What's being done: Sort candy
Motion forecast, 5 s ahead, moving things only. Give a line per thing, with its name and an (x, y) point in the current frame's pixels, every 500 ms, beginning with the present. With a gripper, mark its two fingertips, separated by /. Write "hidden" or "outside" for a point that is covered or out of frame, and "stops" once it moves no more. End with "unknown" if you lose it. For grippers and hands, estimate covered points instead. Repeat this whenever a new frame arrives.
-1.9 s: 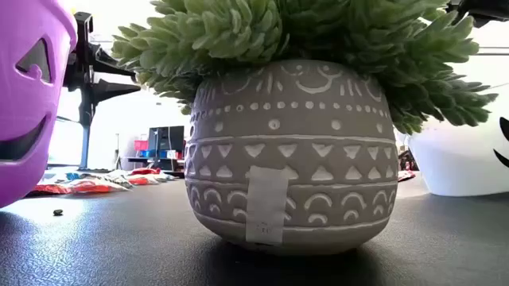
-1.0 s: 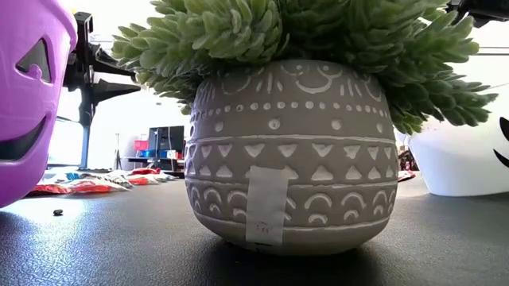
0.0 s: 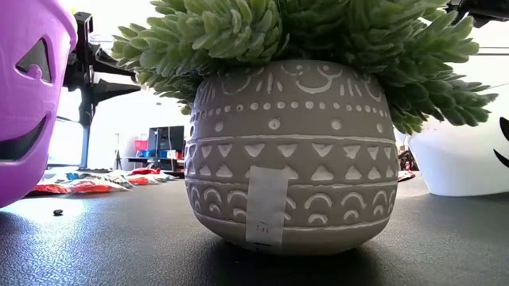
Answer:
left gripper: (142, 88)/(138, 75) (142, 88)/(138, 75) (142, 88)/(138, 75) (142, 88)/(138, 75) (142, 88)/(138, 75) (142, 88)/(138, 75) (144, 80)/(140, 70) (145, 77)/(141, 67) (144, 75)/(141, 66) (144, 69)/(141, 62) (143, 63)/(141, 59)

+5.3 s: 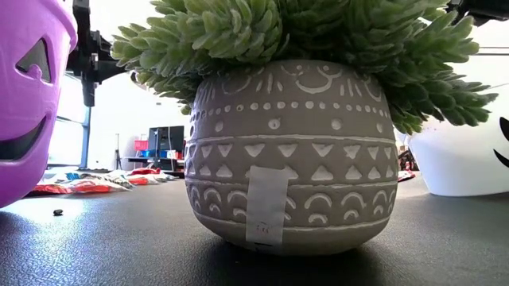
left gripper: (143, 65)/(142, 61) (145, 68)/(143, 64) (146, 69)/(144, 65) (146, 69)/(145, 65) (144, 65)/(143, 62) (143, 63)/(142, 60) (143, 63)/(142, 60) (142, 52)/(141, 49) (140, 31)/(139, 27) (137, 12)/(134, 7) (134, 18)/(128, 14)
right gripper: (422, 20)/(422, 8) (413, 14)/(413, 6) (402, 14)/(402, 7) (393, 16)/(393, 10) (390, 17)/(390, 11) (390, 17)/(390, 11) (390, 17)/(390, 11) (390, 16)/(390, 10) (388, 13)/(388, 7) (382, 16)/(382, 10) (378, 26)/(378, 19)

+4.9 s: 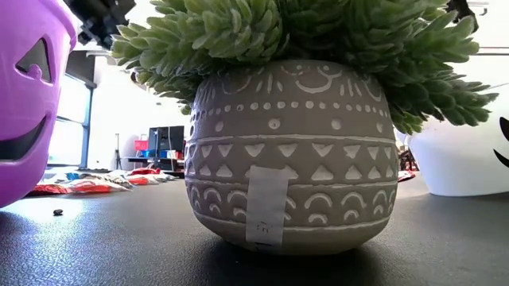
orange and white candy packet: (116, 175) (116, 175) (116, 175) (116, 175) (116, 176) (118, 155) (122, 118) (126, 82) (81, 8) hidden hidden
left gripper: (135, 4)/(130, 0) (127, 73)/(122, 71) (118, 142)/(115, 141) (121, 158)/(115, 157) (124, 174)/(116, 172) (126, 157)/(118, 155) (127, 118)/(122, 117) (129, 79)/(125, 78) (84, 2)/(80, 1) outside outside
right gripper: (378, 24)/(378, 17) (380, 34)/(380, 27) (382, 44)/(382, 37) (382, 44)/(382, 37) (382, 44)/(382, 37) (382, 44)/(382, 38) (383, 44)/(383, 38) (383, 44)/(383, 38) (385, 46)/(385, 40) stops

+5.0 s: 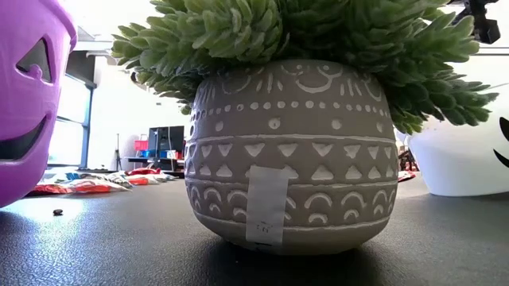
red and white candy packet: (142, 180) (142, 180) (142, 180) (142, 180) (142, 180) (142, 180) (133, 157) (131, 58) hidden hidden hidden
left gripper: outside (146, 89)/(138, 91) (138, 130)/(131, 130) (133, 158)/(126, 156) (141, 170)/(133, 168) (139, 184)/(134, 182) (129, 157)/(127, 156) outside outside outside outside
right gripper: (387, 46)/(387, 40) (393, 49)/(393, 42) (397, 51)/(397, 44) stops

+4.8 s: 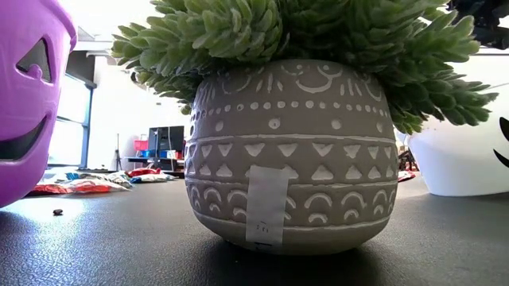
left gripper: outside outside (137, 59)/(129, 59) (136, 107)/(129, 106) (123, 140)/(117, 136) (124, 156)/(116, 153) (127, 161)/(118, 159) (125, 178)/(117, 176) (117, 179)/(112, 179) (123, 158)/(120, 158) (151, 86)/(148, 87)

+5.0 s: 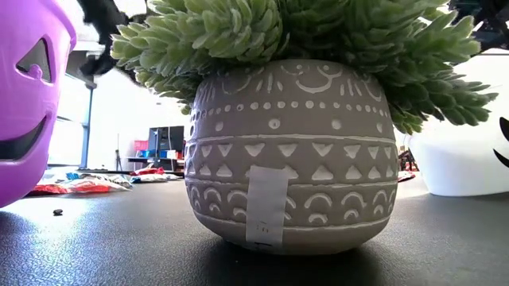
purple jack-o'-lantern bucket: (30, 98) (30, 98) (30, 98) (30, 98) (14, 63) (7, 49) stops
left gripper: (151, 86)/(148, 87) (153, 2)/(149, 2) outside outside outside outside outside outside outside outside (199, 32)/(195, 29)

